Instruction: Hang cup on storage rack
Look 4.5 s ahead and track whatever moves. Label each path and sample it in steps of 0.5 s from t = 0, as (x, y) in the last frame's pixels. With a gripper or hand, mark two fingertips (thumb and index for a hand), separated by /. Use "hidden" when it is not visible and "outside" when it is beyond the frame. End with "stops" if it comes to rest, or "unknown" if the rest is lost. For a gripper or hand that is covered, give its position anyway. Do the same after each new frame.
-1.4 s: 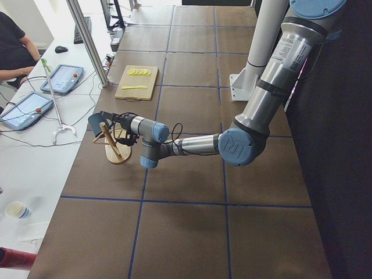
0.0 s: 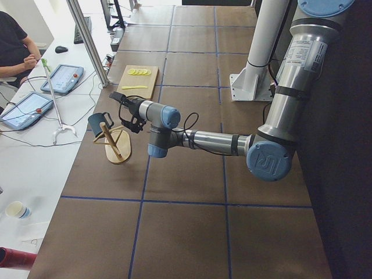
white reacher tool with green handle: (57, 106) (58, 105) (59, 101) (55, 83) (17, 33) (29, 30) (40, 26) (45, 28) (44, 34) (44, 39)
hand on the left: (32, 56)/(36, 59) (40, 58)/(43, 63) (45, 59)/(48, 66) (45, 59)/(49, 65) (42, 56)/(47, 59) (41, 54)/(46, 57) (41, 52)/(45, 55) (40, 51)/(44, 53) stops
hand on the right: (36, 56)/(39, 61) (39, 57)/(43, 61) (42, 57)/(46, 62) (41, 57)/(45, 61) (40, 53)/(45, 57) (40, 51)/(45, 54) (40, 49)/(45, 51) stops
robot's left gripper: (124, 105)/(111, 96) (118, 106)/(110, 87) (119, 142)/(119, 121) (124, 174)/(128, 156) (140, 194)/(147, 176) (157, 206)/(162, 185) stops
robot's right gripper: outside outside outside outside outside (184, 0)/outside outside stops

